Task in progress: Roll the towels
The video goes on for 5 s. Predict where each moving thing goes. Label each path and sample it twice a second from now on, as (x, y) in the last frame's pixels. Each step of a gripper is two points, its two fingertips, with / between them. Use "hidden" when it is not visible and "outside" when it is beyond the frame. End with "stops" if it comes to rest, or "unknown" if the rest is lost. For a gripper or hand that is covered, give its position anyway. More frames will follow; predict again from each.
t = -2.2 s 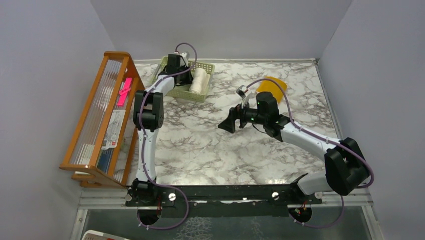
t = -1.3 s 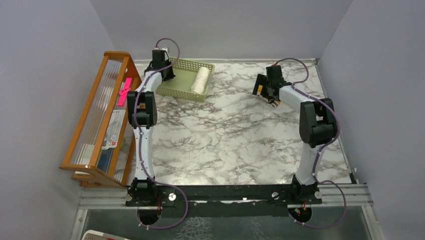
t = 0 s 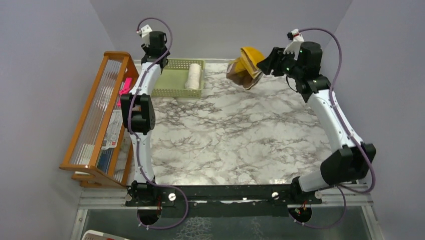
yellow and brown bear towel: (246, 68) (239, 99) (236, 114) (237, 113) (232, 110) (218, 100) (207, 94) (201, 117) (200, 126) stops
robot's left gripper: (155, 55)/(161, 51) (178, 64)/(190, 62) (199, 115)/(211, 116) (207, 105)/(220, 107) (213, 106)/(213, 106) (159, 75)/(159, 75) (145, 79)/(145, 79) (162, 90)/(162, 90) (167, 107)/(167, 107) stops
robot's right gripper: (258, 64)/(267, 64) (253, 114)/(270, 116) (238, 125)/(250, 119) (236, 125)/(245, 120) (245, 112)/(246, 112) (262, 75)/(263, 74) (269, 88)/(270, 88) (261, 107)/(280, 97) (236, 120)/(249, 114) (228, 124)/(234, 121) (230, 129)/(234, 127)

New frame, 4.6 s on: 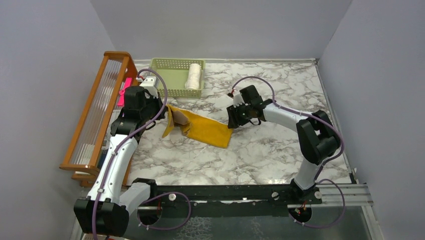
yellow and brown bear towel: (199, 127) (199, 127) (198, 121) (195, 93) (193, 129) (211, 151) (226, 128) (228, 129) (228, 129) (228, 128) (219, 97)
robot's left gripper: (166, 108)/(166, 108) (165, 108)/(166, 108) (164, 107)/(164, 107) (144, 79)/(144, 79) (126, 115)/(127, 115) (152, 132)/(166, 127) (164, 105)/(177, 103) (169, 119)/(180, 116) (172, 117)/(178, 114) (175, 117)/(175, 117) (153, 73)/(153, 73)
robot's right gripper: (229, 127)/(234, 124) (230, 130)/(234, 128) (231, 124)/(231, 124) (246, 80)/(247, 79) (264, 99)/(264, 99) (246, 125)/(247, 125) (262, 98)/(263, 98) (260, 103)/(261, 104) (259, 104)/(260, 105) (259, 105)/(260, 105) (274, 77)/(275, 77)

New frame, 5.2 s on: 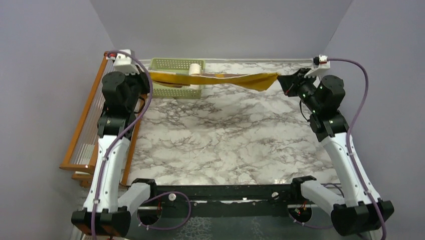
yellow and brown bear towel: (214, 80) (214, 123) (215, 139) (218, 130) (218, 129) (217, 130) (217, 130) (217, 130) (216, 129) (216, 127) (217, 123)
robot's left gripper: (147, 73)/(147, 73) (142, 100)/(142, 100) (166, 125)/(166, 125) (172, 107)/(172, 107) (171, 109)/(171, 109) (168, 109)/(169, 109) (168, 111)/(169, 111) (167, 112)/(170, 111) (165, 112)/(170, 112) (169, 107)/(169, 107) (165, 100)/(165, 100)
robot's right gripper: (279, 76)/(280, 76) (288, 91)/(289, 91) (266, 122)/(267, 122) (268, 109)/(269, 109) (277, 104)/(278, 104) (262, 100)/(268, 102) (259, 107)/(266, 107) (259, 107)/(266, 107) (259, 105)/(260, 105) (259, 104)/(260, 104) (265, 101)/(266, 101)

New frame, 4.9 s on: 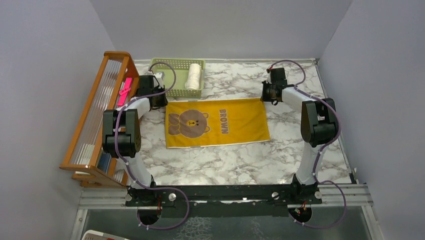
yellow and brown bear towel: (216, 123) (218, 126) (217, 129) (216, 134) (215, 136) (215, 137) (215, 137) (215, 137) (216, 136) (228, 132) (229, 131)
robot's left gripper: (166, 102)/(166, 102) (164, 107)/(164, 107) (163, 115)/(163, 115) (164, 131)/(164, 131) (149, 125)/(164, 116) (177, 125)/(182, 123) (179, 132)/(182, 130) (174, 128)/(182, 124) (158, 121)/(166, 117) (168, 134)/(174, 130) (179, 137)/(185, 133)
robot's right gripper: (262, 99)/(263, 99) (270, 104)/(271, 104) (274, 110)/(274, 110) (275, 122)/(276, 123) (275, 115)/(287, 121) (235, 108)/(242, 107) (253, 139)/(259, 139) (255, 118)/(261, 118) (234, 134)/(240, 133) (251, 118)/(256, 121) (251, 117)/(255, 120)

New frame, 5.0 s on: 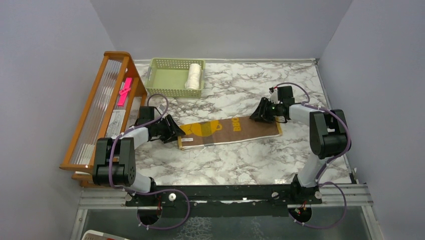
yellow and brown bear towel: (229, 131) (229, 131) (226, 131) (210, 128) (213, 128) (221, 127) (223, 128) stops
robot's left gripper: (179, 137)/(185, 133) (180, 138)/(185, 134) (184, 138)/(184, 138) (164, 124)/(164, 124) (179, 120)/(179, 120) (220, 120)/(220, 120) (227, 120)/(227, 120) (233, 120)/(233, 120) (235, 122)/(236, 122) (234, 118)/(245, 116) (211, 117)/(212, 117)
robot's right gripper: (251, 117)/(255, 120) (250, 118)/(255, 120) (249, 119)/(254, 121) (249, 115)/(261, 118) (251, 109)/(263, 112) (256, 111)/(269, 114) (258, 111)/(272, 115) (259, 113)/(272, 117) (259, 116)/(272, 120) (261, 114)/(275, 118) (227, 114)/(231, 114)

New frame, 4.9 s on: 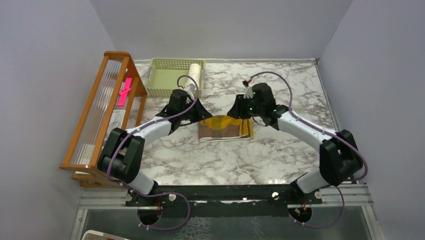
yellow and brown bear towel: (226, 128) (230, 127) (233, 127) (233, 127) (232, 125) (230, 119) (230, 117) (228, 120) (223, 129) (220, 134) (220, 135)
robot's left gripper: (211, 115)/(212, 115) (212, 119)/(212, 119) (211, 123)/(211, 123) (213, 130)/(213, 130) (225, 147)/(225, 147) (209, 115)/(211, 114) (204, 127)/(206, 126) (201, 130)/(203, 129) (199, 130)/(201, 129) (199, 128)/(202, 127) (202, 136)/(204, 136)
robot's right gripper: (229, 113)/(234, 113) (236, 125)/(242, 125) (240, 119)/(250, 118) (244, 123)/(252, 123) (225, 101)/(230, 99) (230, 116)/(237, 100) (228, 148)/(226, 136) (225, 142)/(225, 135) (216, 142)/(216, 142) (209, 152)/(209, 152) (214, 148)/(214, 149)

